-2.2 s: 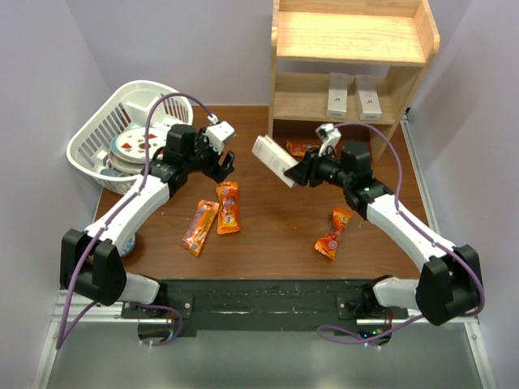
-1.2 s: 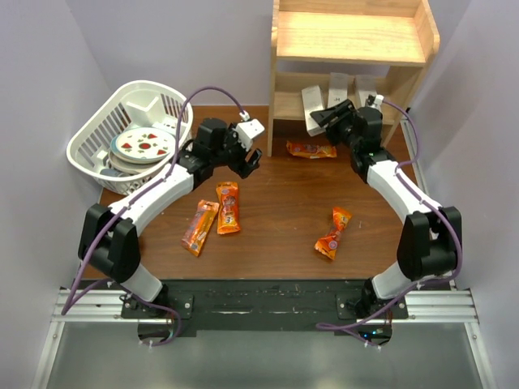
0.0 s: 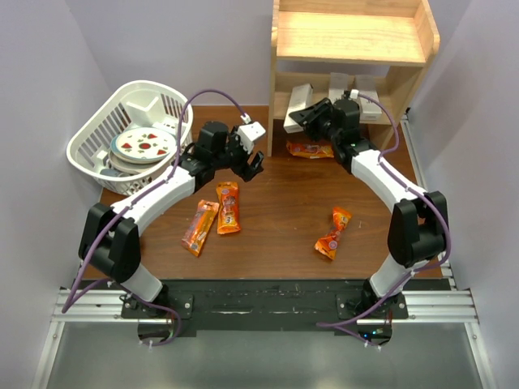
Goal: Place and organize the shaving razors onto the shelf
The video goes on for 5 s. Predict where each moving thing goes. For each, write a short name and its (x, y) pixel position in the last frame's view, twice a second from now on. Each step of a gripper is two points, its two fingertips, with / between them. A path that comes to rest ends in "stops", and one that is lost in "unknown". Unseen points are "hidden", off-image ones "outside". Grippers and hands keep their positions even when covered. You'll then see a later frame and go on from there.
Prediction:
white razor box: (298, 109) (298, 110) (299, 110) (300, 111) (300, 111) (301, 110) (301, 102) (298, 95) stops
robot's left gripper: (250, 152)/(263, 168) (251, 155)/(264, 171) (260, 145)/(272, 159) (282, 139)/(282, 139) (290, 139)/(290, 139) (303, 134)/(303, 134) (305, 122)/(305, 122) (294, 116)/(294, 116) (288, 129)/(289, 130) (252, 150)/(266, 166) (229, 170)/(246, 181)
robot's right gripper: (292, 115)/(296, 121) (288, 110)/(298, 129) (297, 102)/(309, 122) (316, 128)/(333, 140) (345, 140)/(345, 140) (343, 141)/(343, 141) (340, 140)/(340, 140) (340, 137)/(340, 137) (334, 133)/(336, 133) (375, 161)/(400, 172) (333, 143)/(361, 143)

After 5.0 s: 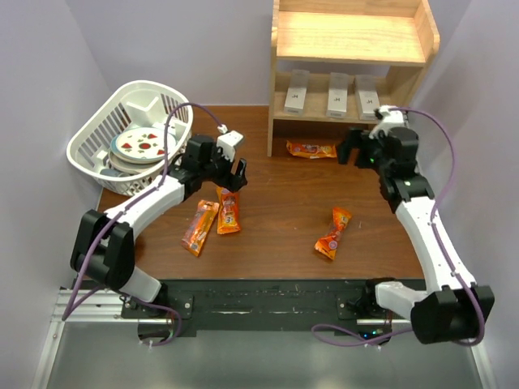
robot's left gripper: (229, 170)/(246, 182) (227, 163)/(245, 174) (226, 160)/(244, 171) (225, 158)/(243, 169) (228, 159)/(245, 169) stops
robot's right gripper: (338, 147)/(366, 147) (319, 114)/(347, 116) (318, 107)/(347, 109) (320, 112)/(348, 114) (324, 111)/(346, 113) (326, 113)/(345, 115) (326, 114)/(342, 117) (326, 115)/(341, 118) (322, 116)/(338, 119) (318, 117)/(342, 121) (334, 113)/(365, 115)

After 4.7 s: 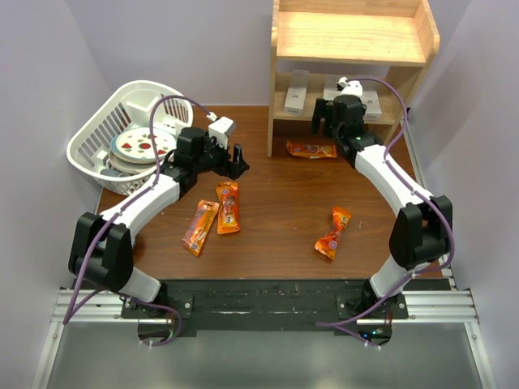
crumpled orange razor pack: (333, 233) (333, 233) (333, 233) (333, 233) (333, 233) (333, 232) (321, 221) (304, 205) (296, 201) (298, 176) (317, 101)
robot's left gripper: (231, 156)/(248, 166) (233, 159)/(250, 168) (233, 159)/(250, 168) (228, 183)/(244, 192) (228, 186)/(244, 197) (232, 188)/(246, 199) (252, 198)/(262, 209) (274, 186)/(278, 203) (280, 200)/(282, 208) (284, 202)/(284, 202) (308, 111)/(308, 111)
robot's right gripper: (316, 122)/(344, 124) (362, 108)/(393, 113) (357, 116)/(387, 120) (332, 199)/(348, 177) (341, 230)/(336, 207) (335, 232)/(328, 213) (326, 226)/(325, 226) (300, 200)/(299, 200) (292, 197)/(292, 196) (314, 165)/(324, 145) (332, 153)/(353, 137)

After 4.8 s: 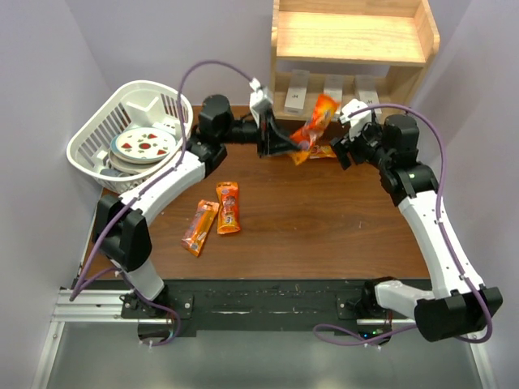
crumpled orange razor pack: (314, 130) (323, 40) (314, 33) (315, 38) (319, 41) (314, 42) stops
robot's left gripper: (300, 145)/(300, 145) (317, 64)/(317, 64) (312, 51)/(312, 51) (310, 53)/(313, 54) (309, 52)/(314, 53) (305, 63)/(311, 62) (302, 63)/(311, 65) (266, 79)/(277, 85) (258, 97)/(270, 108) (255, 100)/(267, 112) (255, 102)/(267, 113)
robot's right gripper: (334, 148)/(354, 130) (330, 155)/(351, 141) (326, 124)/(348, 108) (324, 121)/(346, 107) (321, 113)/(343, 99) (302, 106)/(322, 81) (304, 92)/(320, 68) (306, 91)/(319, 69) (304, 90)/(315, 68) (302, 88)/(311, 67) (302, 85)/(310, 63)

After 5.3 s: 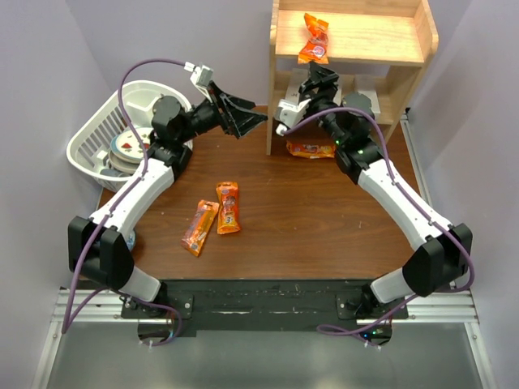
crumpled orange razor pack: (315, 39) (315, 39) (315, 38) (308, 34) (302, 30) stops
flat orange razor pack: (228, 208) (228, 208) (228, 208) (228, 208) (228, 208) (228, 208) (228, 208) (228, 208) (227, 211) (224, 220) (248, 188)
robot's left gripper: (254, 104)/(266, 115) (253, 102)/(265, 113) (253, 102)/(265, 113) (252, 104)/(264, 114) (250, 103)/(263, 113) (247, 103)/(260, 113) (218, 160)/(239, 165) (217, 175)/(234, 183) (225, 177)/(232, 185) (231, 196)/(231, 196) (238, 160)/(238, 160)
robot's right gripper: (302, 82)/(309, 63) (307, 64)/(310, 56) (307, 56)/(307, 56) (301, 52)/(301, 52) (294, 47)/(294, 47) (294, 56)/(299, 36) (286, 143)/(298, 118) (282, 193)/(294, 168) (283, 198)/(295, 174) (282, 199)/(294, 175) (278, 200)/(291, 178)

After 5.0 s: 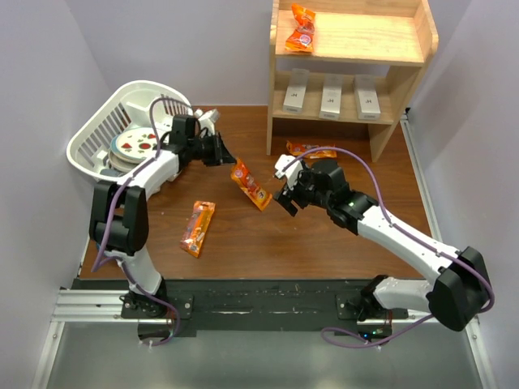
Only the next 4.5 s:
flat orange razor pack: (251, 185) (249, 195) (247, 197) (246, 200) (248, 201) (250, 200) (251, 199) (251, 199) (253, 198) (269, 195)
robot's left gripper: (236, 162)/(236, 162) (222, 156)/(236, 158) (229, 168)/(234, 170) (237, 183)/(240, 184) (237, 195)/(241, 196) (226, 179)/(238, 182) (210, 149)/(226, 151) (203, 155)/(218, 154) (204, 156)/(219, 155) (206, 151)/(221, 150)
robot's right gripper: (277, 200)/(290, 179) (273, 197)/(287, 176) (267, 203)/(270, 199) (263, 212)/(264, 210) (263, 200)/(264, 199) (260, 209)/(265, 190) (249, 232)/(247, 212) (243, 224)/(240, 208) (242, 222)/(242, 221) (267, 163)/(267, 163)

